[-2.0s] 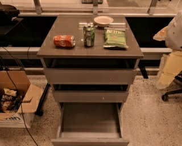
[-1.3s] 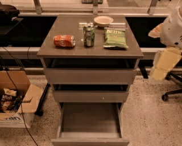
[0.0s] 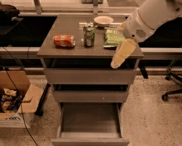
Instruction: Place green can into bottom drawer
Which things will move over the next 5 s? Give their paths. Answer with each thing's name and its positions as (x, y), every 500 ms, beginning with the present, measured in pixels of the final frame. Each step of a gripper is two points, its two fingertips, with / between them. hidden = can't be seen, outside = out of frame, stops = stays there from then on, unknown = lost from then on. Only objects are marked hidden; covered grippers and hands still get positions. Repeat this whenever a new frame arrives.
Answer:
robot gripper: (114, 66)/(117, 29) (108, 63)/(112, 29) (102, 59)/(108, 29) (96, 56)/(103, 28) (92, 53)/(99, 28) (88, 49)/(95, 27) (85, 46)/(92, 27) (84, 45)/(90, 26) (83, 43)/(88, 25) (81, 40)/(87, 25) (79, 38)/(85, 25)

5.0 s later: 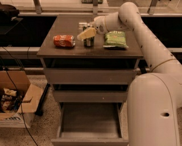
green can: (89, 35) (87, 36) (88, 35) (90, 36) (94, 40) (95, 56) (94, 70) (93, 77) (92, 84) (93, 91) (94, 95)
robot gripper: (79, 38)/(85, 25) (80, 35)/(83, 29) (81, 34)/(83, 28) (83, 36)/(85, 28) (86, 42)/(88, 31) (88, 60)/(89, 47) (86, 74)/(88, 60) (86, 80)/(88, 68) (85, 86)/(87, 76) (86, 93)/(88, 83) (88, 97)/(90, 87)

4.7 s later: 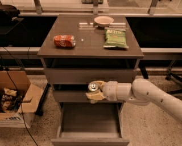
green can: (93, 93) (95, 97) (96, 100) (96, 102) (94, 104) (91, 107) (90, 110) (90, 112) (91, 114) (91, 116) (91, 118)
robot gripper: (87, 95)/(89, 85) (89, 98)/(91, 89) (91, 101)/(93, 92) (91, 103)/(93, 95) (89, 105)/(92, 97) (86, 108)/(89, 100) (85, 110)/(88, 103) (85, 112)/(88, 106) (86, 113)/(89, 108) (87, 115)/(90, 109) (87, 117)/(90, 112)

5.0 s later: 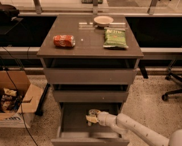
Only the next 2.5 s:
green can: (91, 118) (92, 119) (92, 121) stops
robot gripper: (87, 117)/(90, 112) (87, 119)/(90, 113) (88, 121)/(90, 115) (87, 121)/(91, 114) stops

